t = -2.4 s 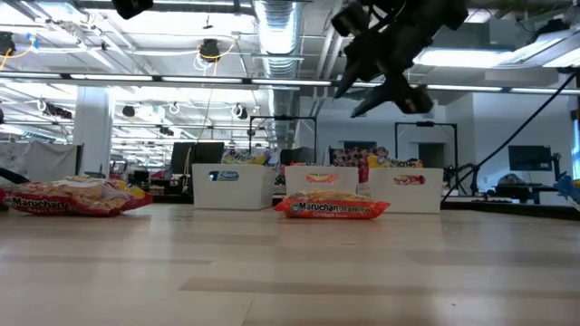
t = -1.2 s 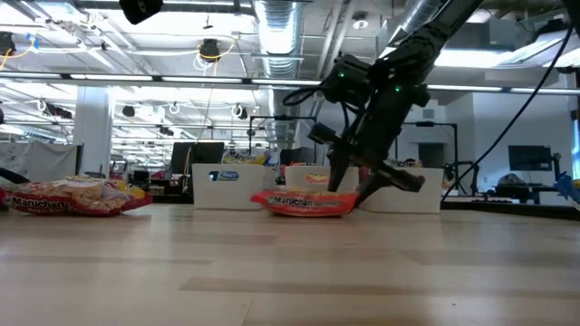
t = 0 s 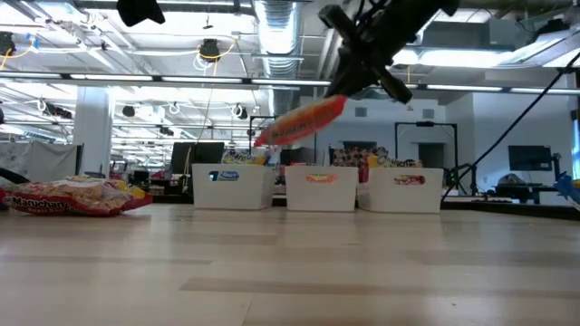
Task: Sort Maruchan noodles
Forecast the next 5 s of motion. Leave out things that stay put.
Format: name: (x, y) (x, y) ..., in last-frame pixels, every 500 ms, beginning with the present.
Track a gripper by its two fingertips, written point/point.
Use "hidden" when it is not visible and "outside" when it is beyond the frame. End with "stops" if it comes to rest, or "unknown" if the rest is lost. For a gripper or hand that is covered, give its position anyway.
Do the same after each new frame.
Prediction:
orange chicken ramen packet: (301, 121) (306, 140) (311, 158) (314, 169) (314, 168) (315, 168) (315, 174) (315, 179) stops
robot's left gripper: (164, 22)/(164, 22) (174, 26)/(174, 26) (184, 30)/(184, 30) (192, 54)/(192, 54) (195, 52)/(195, 52) (193, 53)/(193, 53) (193, 53)/(193, 53) (193, 53)/(193, 53) (187, 56)/(187, 56) (156, 29)/(156, 29) (78, 9)/(78, 7)
robot's right gripper: (325, 101)/(326, 102) (339, 104)/(340, 104) (325, 139)/(326, 139) (330, 165)/(335, 167) (334, 155)/(347, 160) (305, 131)/(317, 139) (309, 171)/(321, 176) (314, 182)/(323, 184) (314, 152)/(323, 156) (322, 50)/(329, 60) outside/(334, 7)

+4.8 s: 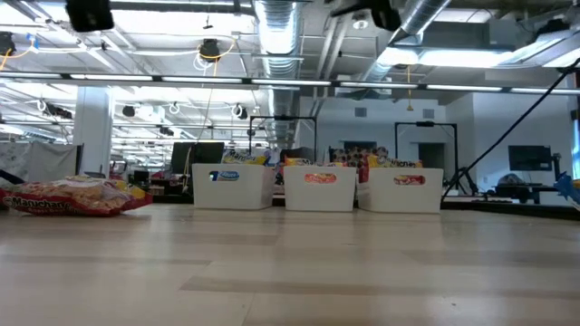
red roast beef ramen packet: (74, 197) (74, 197) (74, 197) (74, 197) (74, 197) (74, 197) (74, 197) (78, 186) (81, 174) (101, 157) (126, 139)
robot's left gripper: (106, 15)/(106, 15) (50, 36)/(47, 24) (119, 122)/(120, 115) (100, 144)/(100, 139) (102, 153)/(102, 148) (88, 174)/(88, 170) (79, 176)/(79, 170) (62, 176)/(62, 175) (72, 144)/(72, 144) (81, 102)/(81, 102) (128, 90)/(128, 90)
robot's right gripper: (325, 2)/(331, 17) outside/(361, 7) outside/(386, 13) outside/(385, 13) outside/(384, 15) outside/(383, 15) outside/(382, 14) (372, 6)/(378, 20) (370, 7)/(377, 22) outside/(354, 6) outside/(344, 12)

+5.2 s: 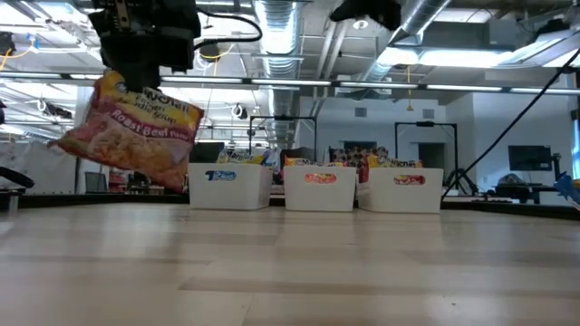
red roast beef ramen packet: (136, 131) (160, 123) (177, 117) (191, 110) (192, 110) (199, 109) (215, 106) (234, 117) (316, 119) (377, 122) (391, 144)
robot's left gripper: (141, 90)/(141, 90) (158, 85)/(158, 85) (183, 73)/(183, 73) (188, 69)/(188, 69) (192, 69)/(192, 69) (197, 70)/(197, 70) (214, 70)/(214, 70) (223, 59)/(222, 52) (258, 8)/outside outside (261, 14)/(262, 6)
robot's right gripper: outside/(332, 22) (304, 35)/(308, 53) (278, 12)/(287, 33) (254, 41)/(257, 60) (217, 50)/(218, 71) (211, 77)/(215, 98) (220, 94)/(222, 104) (231, 102)/(232, 106) (317, 112)/(317, 114) (383, 109)/(383, 110) (389, 146)/(390, 147)

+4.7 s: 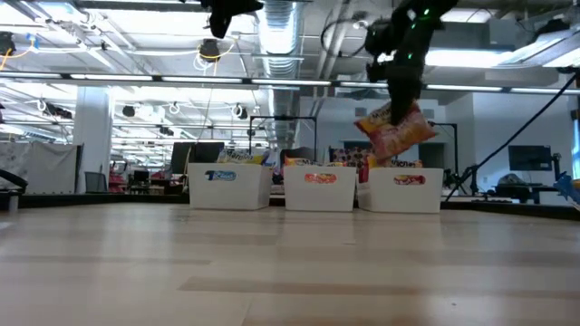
red roast beef ramen packet: (395, 130) (388, 153) (391, 161) (399, 170) (403, 175) stops
robot's left gripper: (262, 4)/outside (261, 15)/(262, 8) (261, 16)/(262, 8) (261, 16)/(262, 8) (260, 16)/(262, 9) (246, 7)/outside (223, 2)/outside outside (223, 4)/outside (224, 9)/outside (224, 9)/outside
robot's right gripper: (392, 125)/(392, 125) (385, 151)/(385, 152) (388, 160)/(389, 161) (391, 155)/(393, 158) (415, 129)/(420, 132) (420, 72)/(428, 84) (489, 47)/(503, 65) (575, 75)/outside outside outside outside

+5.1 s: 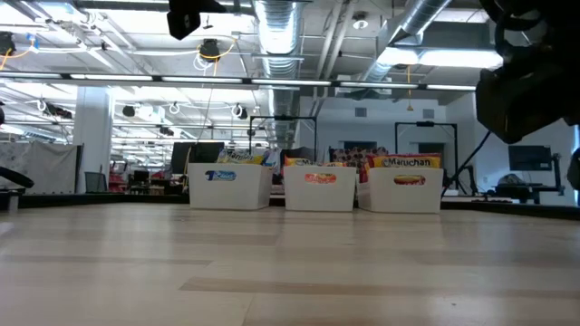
blue soy sauce ramen packet: hidden (549, 205) (398, 129) (287, 76) (260, 77) (232, 120) (231, 129) (237, 138) (239, 139) (248, 144) (249, 147)
robot's left gripper: (224, 9)/outside (222, 11)/(222, 0) (221, 19)/(221, 9) (209, 38)/(210, 31) (203, 50)/(207, 46) (200, 53)/(204, 49) (195, 60)/(199, 56) (190, 91)/(195, 88) (207, 114)/(212, 110) (212, 142)/(216, 139) (211, 151)/(216, 147)
robot's right gripper: outside outside (391, 92)/(391, 93) (293, 52)/(293, 52) (266, 56)/(266, 56) (237, 108)/(237, 108) (240, 112)/(240, 112) (245, 121)/(245, 121) (249, 124)/(249, 124) (247, 124)/(247, 124) (249, 126)/(255, 128)

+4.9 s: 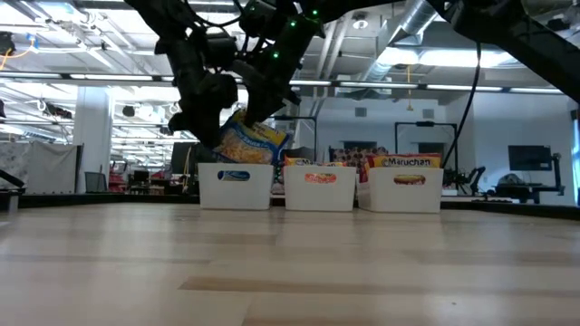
blue soy sauce ramen packet: (248, 146) (251, 150) (250, 150) (249, 152) (251, 154) (241, 157) (241, 159) (238, 166) (231, 170) stops
robot's left gripper: (212, 148)/(216, 144) (201, 165)/(205, 161) (204, 153)/(208, 148) (214, 154)/(218, 149) (224, 155)/(228, 150) (218, 133)/(221, 126) (200, 92)/(202, 85) (189, 84)/(192, 77) (182, 88)/(185, 81) (177, 80)/(179, 73) (163, 66)/(164, 58)
robot's right gripper: (247, 125)/(252, 126) (253, 125)/(263, 128) (252, 128)/(260, 130) (249, 127)/(258, 129) (255, 130)/(264, 132) (247, 116)/(256, 120) (250, 126)/(258, 131) (255, 154)/(263, 157) (248, 153)/(256, 157) (280, 118)/(287, 123) (341, 56)/(344, 65)

